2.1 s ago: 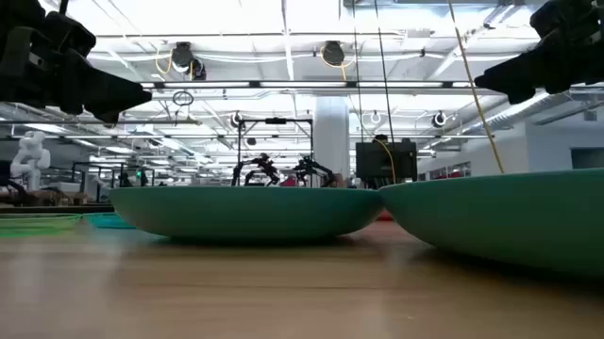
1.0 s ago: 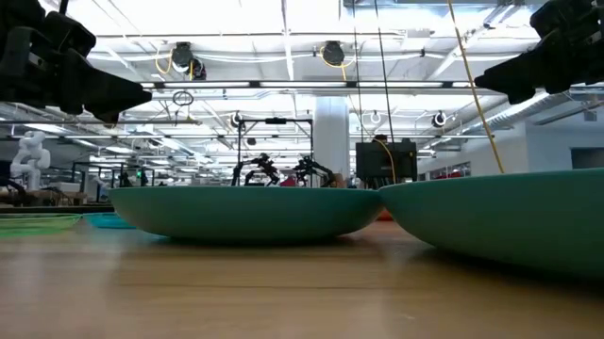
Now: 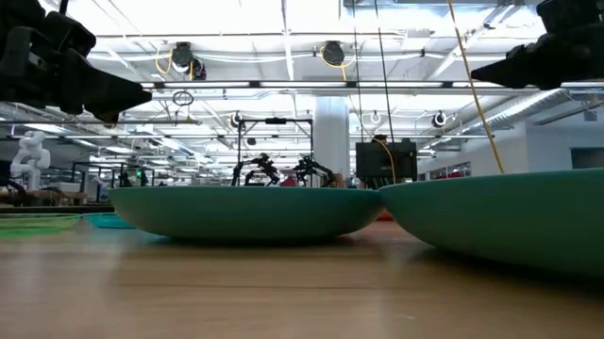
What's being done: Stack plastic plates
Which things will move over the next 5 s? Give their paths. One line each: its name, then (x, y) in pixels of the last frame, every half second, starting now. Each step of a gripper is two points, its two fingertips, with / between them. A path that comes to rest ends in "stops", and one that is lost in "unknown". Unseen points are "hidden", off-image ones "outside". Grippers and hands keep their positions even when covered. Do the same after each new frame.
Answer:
robot's left gripper: (149, 98)/(140, 91) (149, 98)/(140, 92) (150, 97)/(140, 91) (155, 95)/(149, 91) (158, 82)/(156, 73) (158, 74)/(156, 59) (162, 59)/(159, 42) (196, 49)/(195, 33) (236, 118)/(240, 111) (243, 173)/(242, 175) (242, 178)/(242, 178)
robot's right gripper: (482, 73)/(474, 75) (478, 77)/(472, 78) (476, 19)/(471, 28) (470, 10)/(465, 24) outside/(448, 6) outside/(446, 6) outside (437, 3)/(437, 13) stops

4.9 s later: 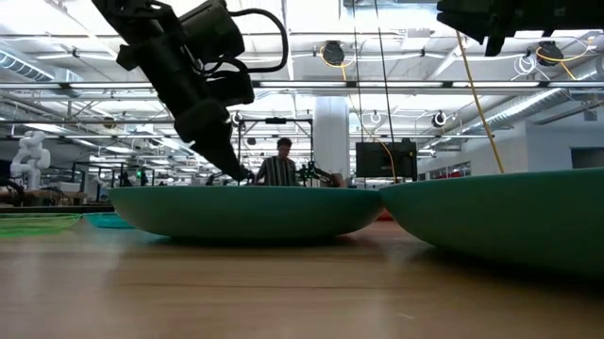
green plastic plate: (246, 214) (246, 214) (246, 214) (246, 214) (246, 214) (246, 214) (246, 214) (246, 214) (245, 176) (239, 205) (243, 211)
robot's left gripper: (242, 177)/(242, 178) (245, 174)/(247, 175) (243, 176)/(245, 175) (243, 176)/(245, 176) (247, 174)/(247, 174) (243, 174)/(250, 174) (247, 173)/(250, 173) (247, 189)/(249, 191) (245, 215)/(246, 221) (246, 216)/(246, 219) (249, 202)/(249, 202)

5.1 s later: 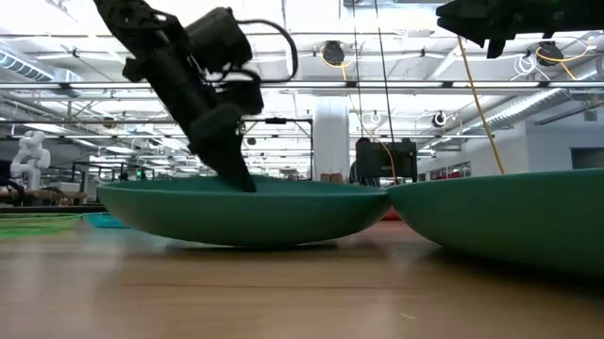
green plastic plate: (244, 211) (261, 171) (315, 105) (330, 89) (345, 73) (360, 57) (387, 98) (436, 134) (456, 130) (454, 148) (405, 186)
robot's left gripper: (252, 187)/(252, 187) (255, 131)/(255, 130) (277, 99)/(278, 98) (288, 80)/(289, 79) (288, 78)/(289, 77) (296, 81)/(297, 80) (321, 100)/(322, 98) (363, 118)/(365, 117) (373, 121)/(374, 120) (371, 120)/(377, 116) (371, 119)/(378, 115)
robot's right gripper: (435, 12)/(436, 21) (435, 11)/(436, 21) (436, 10)/(436, 19) outside/(437, 7) outside outside outside outside stops

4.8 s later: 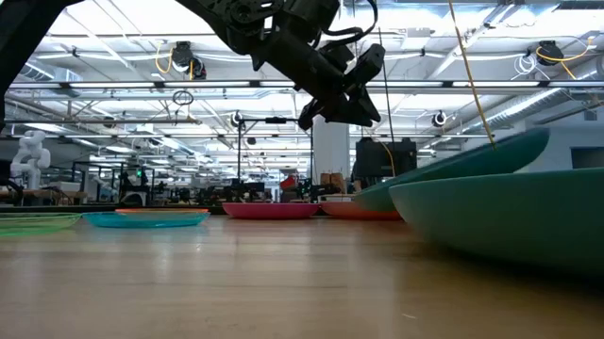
green plastic plate: (451, 175) (336, 203) (314, 211) stops
robot's left gripper: (371, 119)/(378, 115) (363, 134)/(369, 131) (272, 169)/(275, 170) (246, 154)/(249, 154) (249, 158)/(254, 157) (250, 159)/(253, 158) (247, 166)/(254, 165) (239, 191)/(255, 192) (244, 200)/(260, 202) (245, 201)/(260, 203) (244, 204)/(259, 207)

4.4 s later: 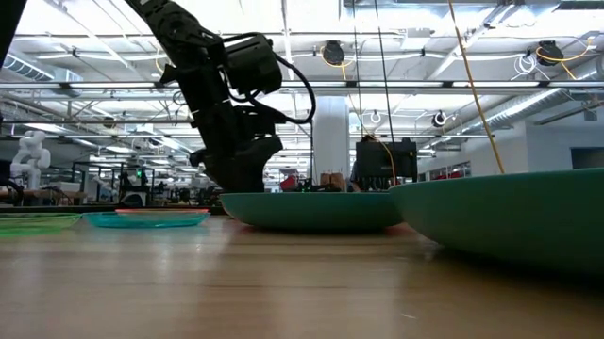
green plastic plate: (314, 211) (311, 211) (309, 210) (306, 210) (306, 205) (307, 172) (334, 126) (373, 123) (387, 115) (393, 109) (448, 134)
robot's left gripper: (245, 201)/(260, 203) (245, 201)/(260, 203) (244, 214)/(255, 217) (250, 210)/(255, 211) (256, 196)/(257, 196) (259, 144)/(260, 144) (276, 114)/(277, 114) (307, 120)/(307, 119) (318, 118)/(319, 118) (321, 118)/(322, 117) (366, 132)/(367, 132)

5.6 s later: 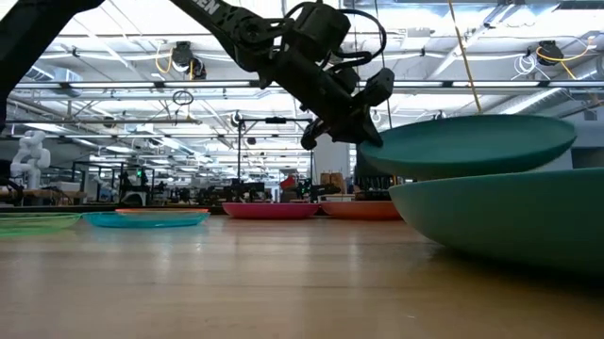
green plastic plate: (467, 147) (479, 140) (479, 139) (478, 146) (479, 161) (481, 159) (493, 188) (500, 205) hidden hidden hidden
robot's left gripper: (378, 140)/(380, 139) (383, 135)/(385, 134) (383, 135)/(385, 134) (384, 135)/(388, 132) (387, 128)/(392, 124) (384, 128)/(389, 124) (382, 130)/(392, 121) (387, 129)/(398, 121) (338, 71)/(347, 68) (278, 64)/(282, 69) (212, 38)/(215, 39)

